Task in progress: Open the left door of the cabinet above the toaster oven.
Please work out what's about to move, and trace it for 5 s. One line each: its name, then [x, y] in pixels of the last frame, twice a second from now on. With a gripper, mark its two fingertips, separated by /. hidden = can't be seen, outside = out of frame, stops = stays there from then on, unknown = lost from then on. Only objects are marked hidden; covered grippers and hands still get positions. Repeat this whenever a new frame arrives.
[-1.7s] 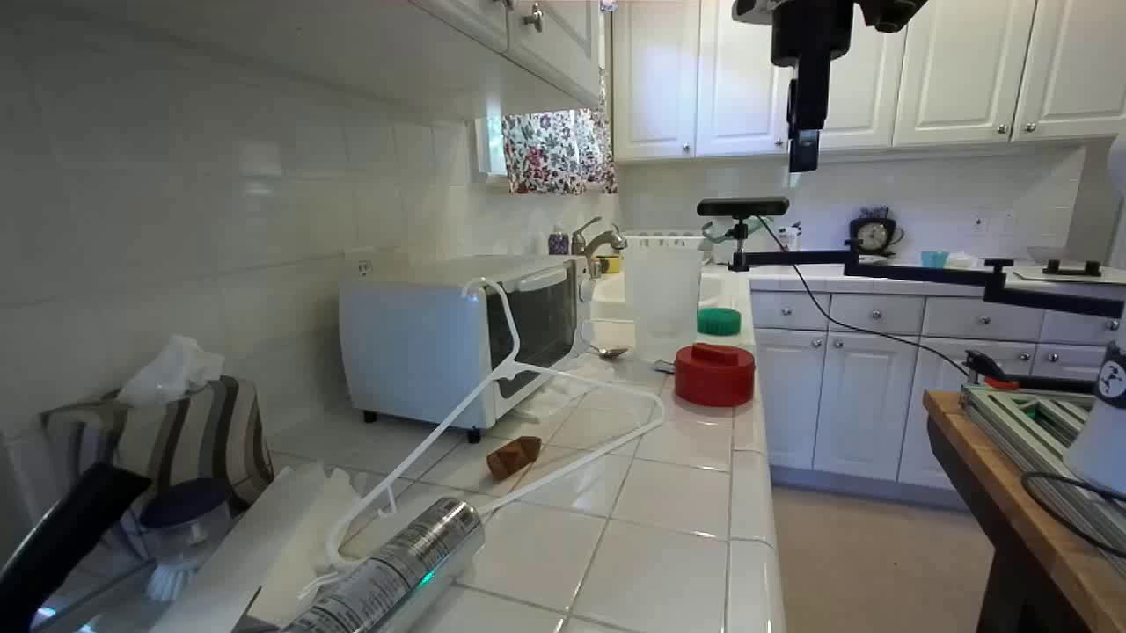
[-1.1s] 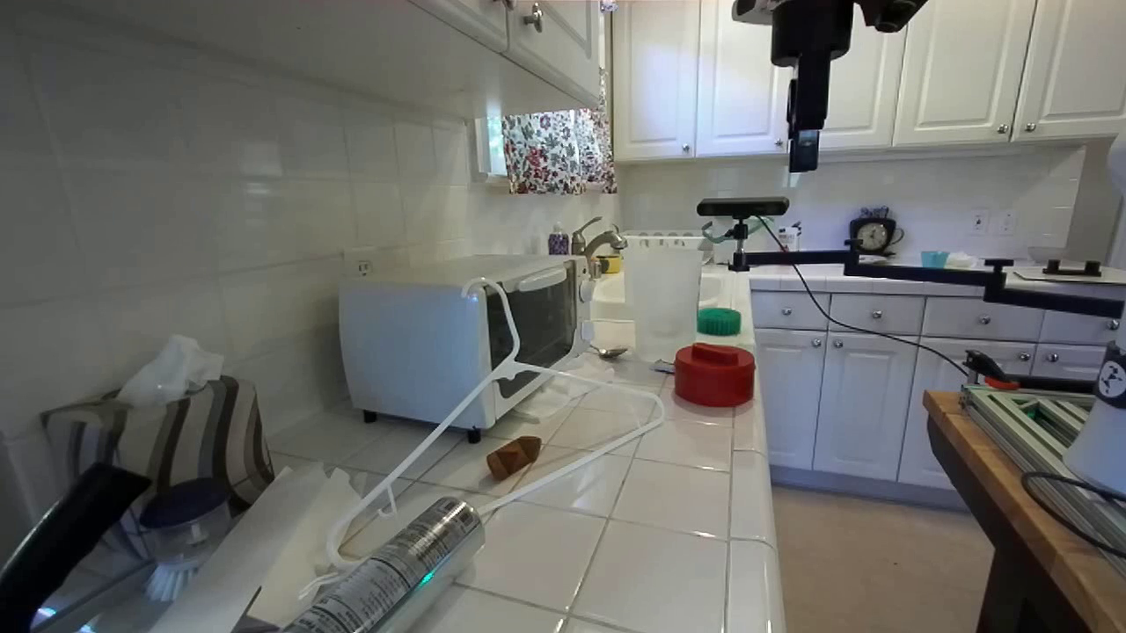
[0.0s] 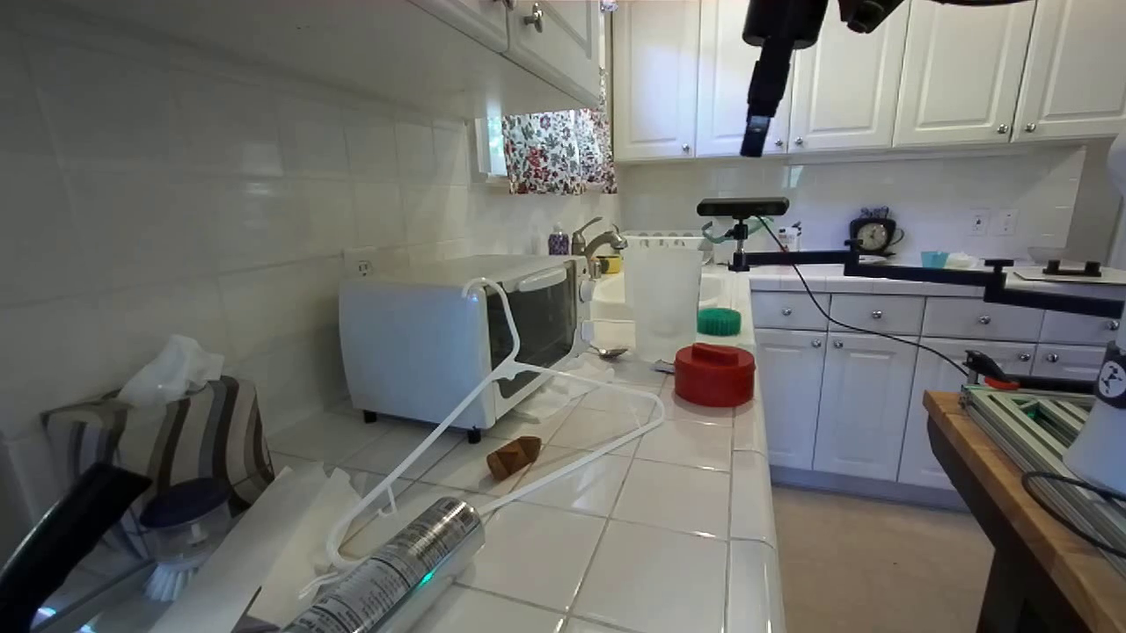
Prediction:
gripper: [748, 156]/[750, 156] [662, 118]/[653, 116] [613, 66]/[593, 55] [596, 49]/[573, 35] [591, 12]/outside [594, 28]/[573, 7] [587, 41]/[565, 23] [564, 31]/[540, 13] [543, 18]/outside [532, 4]/outside [523, 9]/outside

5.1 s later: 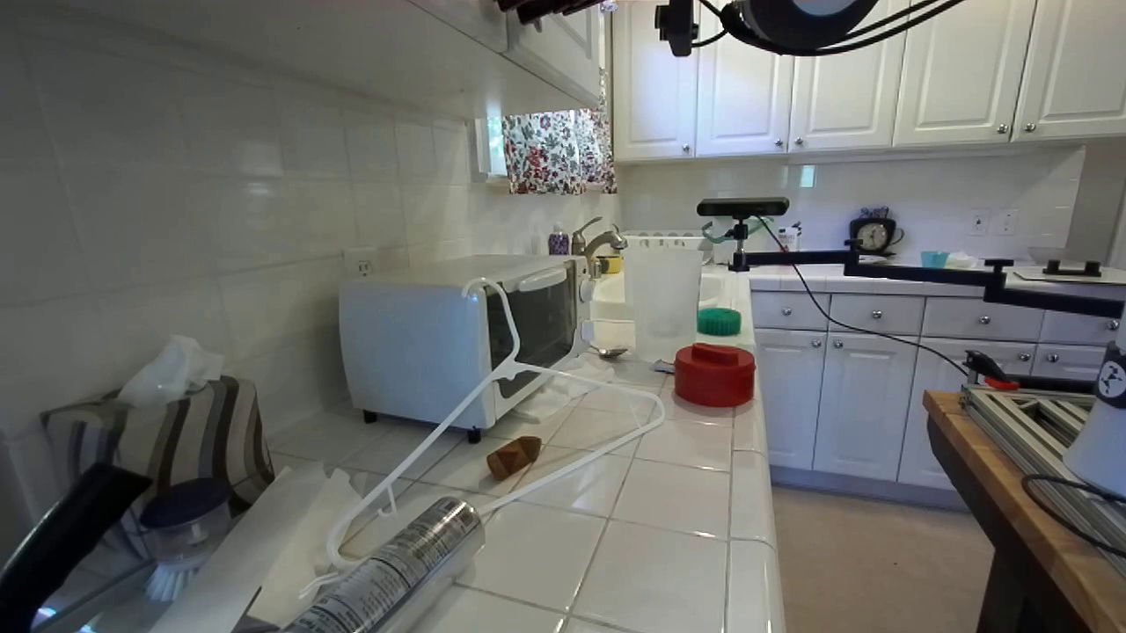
white cabinet door: [470, 16] [470, 16] [470, 16] [470, 16] [473, 16] [494, 15] [518, 14] [532, 13] [545, 11] [553, 9] [558, 7]
gripper: [518, 10]/outside [512, 9]/[498, 1] outside outside outside outside outside outside outside outside outside

